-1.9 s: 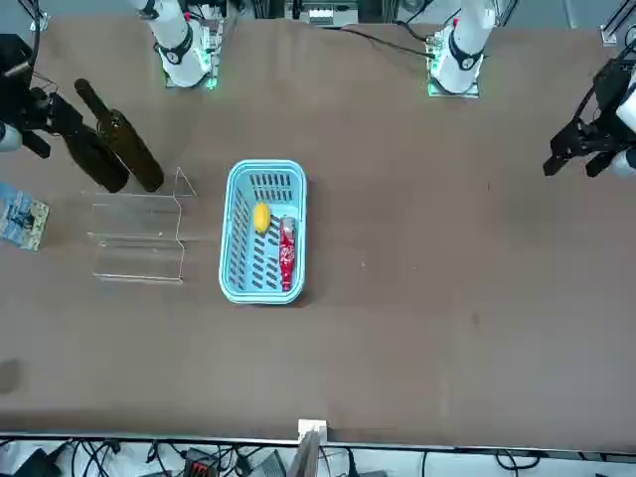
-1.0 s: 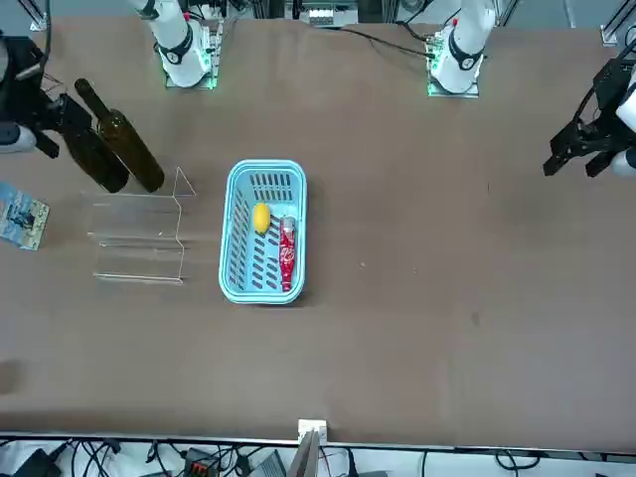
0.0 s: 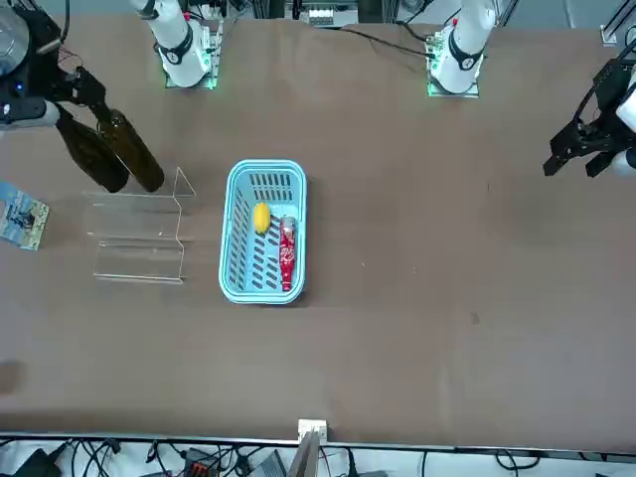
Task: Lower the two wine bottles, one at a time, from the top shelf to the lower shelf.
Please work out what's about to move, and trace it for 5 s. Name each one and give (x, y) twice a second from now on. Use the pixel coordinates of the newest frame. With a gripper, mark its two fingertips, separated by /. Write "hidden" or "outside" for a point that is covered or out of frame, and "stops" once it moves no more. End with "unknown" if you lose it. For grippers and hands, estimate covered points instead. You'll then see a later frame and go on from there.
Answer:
olive brown wine bottle: (124, 141) (124, 141) (124, 141) (124, 141) (124, 141) (124, 141) (124, 141) (121, 151) (113, 173) (118, 196) (122, 220)
left gripper: (109, 111)/(75, 124) (112, 108)/(77, 117) (113, 104)/(78, 111) (112, 102)/(79, 108) (111, 100)/(81, 106) (111, 100)/(81, 106) (107, 100)/(90, 107) (103, 107)/(86, 114) (93, 127)/(77, 135) (97, 153)/(80, 162) (100, 179)/(84, 189)

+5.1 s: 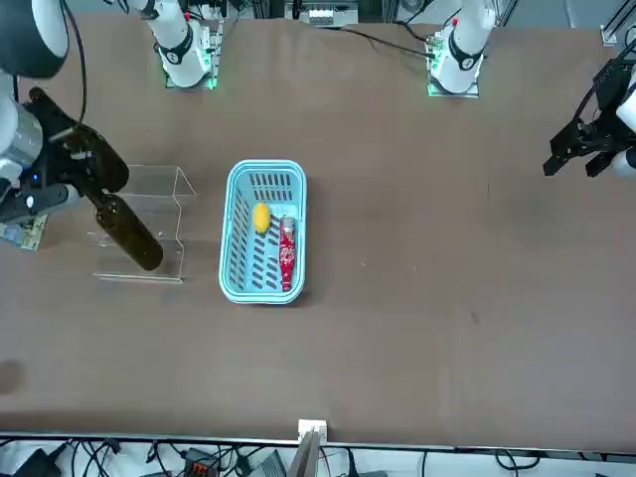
olive brown wine bottle: (123, 226) (130, 235) (135, 237) (140, 240) stops
left gripper: (100, 186)/(85, 196) (110, 198)/(95, 208) (116, 204)/(102, 213) (121, 208)/(107, 218) (124, 207)/(102, 219) (111, 186)/(81, 203) (81, 148)/(49, 167) (52, 109)/(17, 131) (41, 91)/(4, 111) (55, 100)/(16, 111) (62, 103)/(25, 113)

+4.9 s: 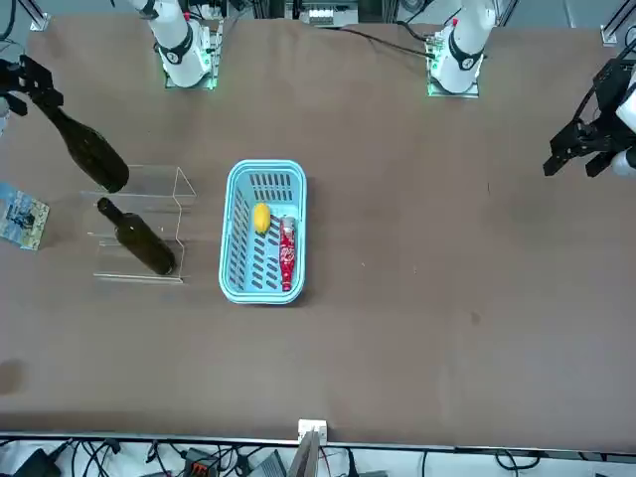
dark sparkling wine bottle: (88, 149) (88, 149) (88, 149) (88, 149) (88, 149) (88, 149) (83, 168) (76, 194) (69, 220) (77, 241) (84, 246)
left gripper: (61, 102)/(24, 113) (65, 103)/(30, 113) (64, 104)/(35, 114) (64, 104)/(40, 114) (64, 104)/(46, 114) (63, 104)/(46, 114) (57, 123)/(41, 134) (49, 148)/(33, 160) (41, 173)/(26, 186) (47, 201)/(35, 215) (53, 211)/(43, 225)

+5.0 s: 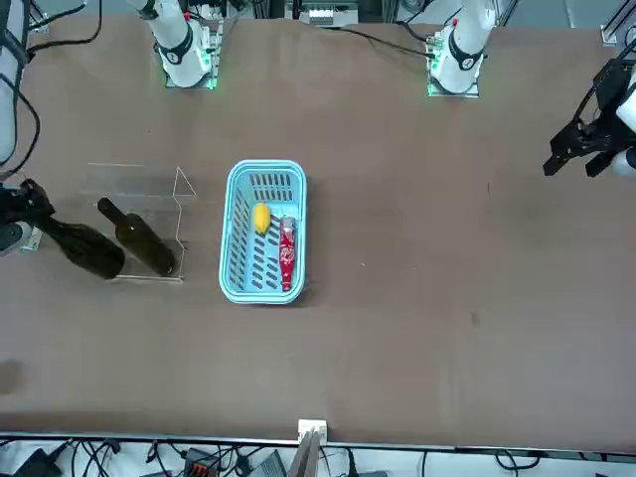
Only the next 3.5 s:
left gripper: (53, 211)/(43, 225) (60, 214)/(49, 229) (63, 217)/(52, 232) (63, 219)/(52, 234) (63, 211)/(32, 233) (57, 198)/(14, 217) (64, 152)/(16, 164) (75, 124)/(30, 132)

